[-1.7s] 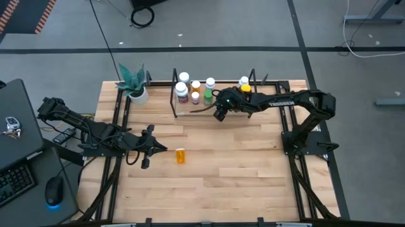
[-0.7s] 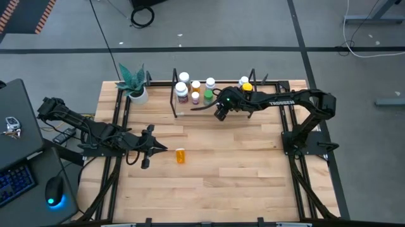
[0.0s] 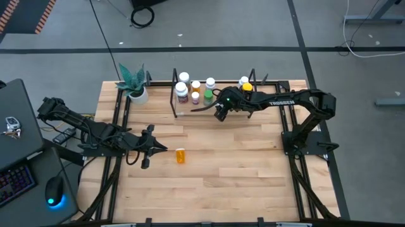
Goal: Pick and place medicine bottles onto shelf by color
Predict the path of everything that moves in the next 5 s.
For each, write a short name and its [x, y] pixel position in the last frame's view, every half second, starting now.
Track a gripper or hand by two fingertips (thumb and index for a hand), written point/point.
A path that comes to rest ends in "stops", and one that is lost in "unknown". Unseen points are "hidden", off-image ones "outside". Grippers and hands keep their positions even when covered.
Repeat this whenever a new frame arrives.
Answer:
orange pill bottle with white cap: [180, 156] [180, 156] [180, 156] [180, 156] [180, 156] [180, 156] [180, 156] [186, 159] [197, 167] [201, 171] [200, 170]
robot's left gripper: [168, 149]/[168, 150] [168, 149]/[168, 150] [168, 149]/[168, 150] [168, 149]/[168, 150] [169, 149]/[169, 150] [169, 173]/[169, 173] [169, 160]/[169, 160] [180, 149]/[180, 149] [190, 153]/[190, 153] [189, 163]/[189, 163] [188, 166]/[188, 166]
robot's right gripper: [216, 107]/[221, 100] [210, 103]/[215, 95] [200, 121]/[203, 110] [196, 140]/[195, 128] [201, 146]/[200, 135] [203, 156]/[201, 145] [198, 163]/[195, 152] [201, 158]/[199, 148] [204, 163]/[201, 153] [206, 167]/[202, 156] [207, 178]/[203, 167]

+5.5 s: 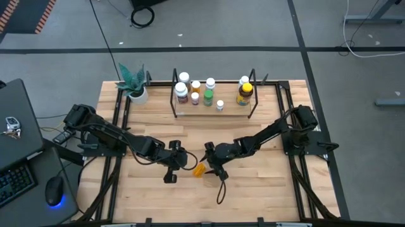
orange pill bottle with white cap: [199, 170] [197, 167] [198, 167] [198, 166] [199, 162] [202, 156] [209, 141] [218, 122] [221, 114] [221, 99] [221, 88]
robot's left gripper: [185, 166]/[184, 166] [185, 165]/[185, 166] [184, 165]/[184, 165] [183, 165]/[183, 165] [183, 166]/[182, 166] [182, 166]/[182, 166] [179, 163]/[179, 163] [177, 161]/[177, 161] [176, 149]/[176, 149] [176, 139]/[176, 139] [174, 138]/[174, 138]
robot's right gripper: [205, 173]/[200, 162] [202, 172]/[197, 158] [203, 172]/[197, 159] [203, 169]/[199, 159] [203, 167]/[200, 158] [206, 159]/[204, 150] [214, 148]/[212, 139] [224, 126]/[225, 116] [229, 120]/[231, 111] [228, 103]/[230, 94] [229, 92]/[231, 84]

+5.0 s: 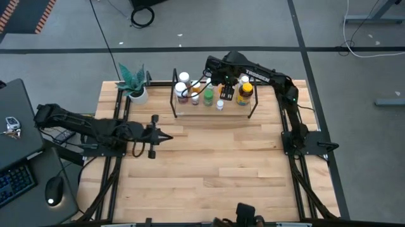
human hand: outside [244, 226]/[254, 216] [246, 225]/[256, 215] [247, 226]/[257, 215] [247, 226]/[257, 215] [247, 225]/[256, 214] [245, 224]/[255, 212] [243, 223]/[253, 209] [241, 222]/[250, 206] [242, 223]/[252, 208] outside
robot's left gripper: [174, 138]/[174, 138] [166, 133]/[166, 133] [166, 133]/[166, 133] [166, 133]/[166, 133] [166, 133]/[166, 133] [166, 133]/[166, 133] [166, 133]/[166, 133] [166, 133]/[166, 133] [166, 133]/[166, 134] [164, 132]/[164, 132] [159, 126]/[159, 126]
robot's right gripper: [229, 92]/[231, 84] [227, 95]/[229, 87] [228, 94]/[230, 86] [230, 96]/[232, 88] [231, 95]/[233, 87] [230, 96]/[232, 88] [230, 97]/[232, 88] [229, 97]/[231, 88] [225, 93]/[226, 84] [225, 90]/[228, 80] [216, 91]/[219, 81]

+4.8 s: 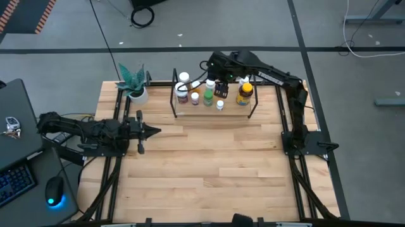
robot's left gripper: [161, 129]/[161, 130] [155, 121]/[155, 121] stops
robot's right gripper: [219, 87]/[223, 77] [220, 102]/[223, 91] [231, 112]/[234, 101] [242, 121]/[245, 110] [245, 127]/[246, 117] stops

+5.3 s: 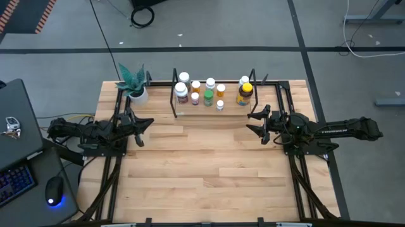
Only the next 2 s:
human hand: outside [38, 198]/[49, 195] [48, 181]/[60, 179] stops

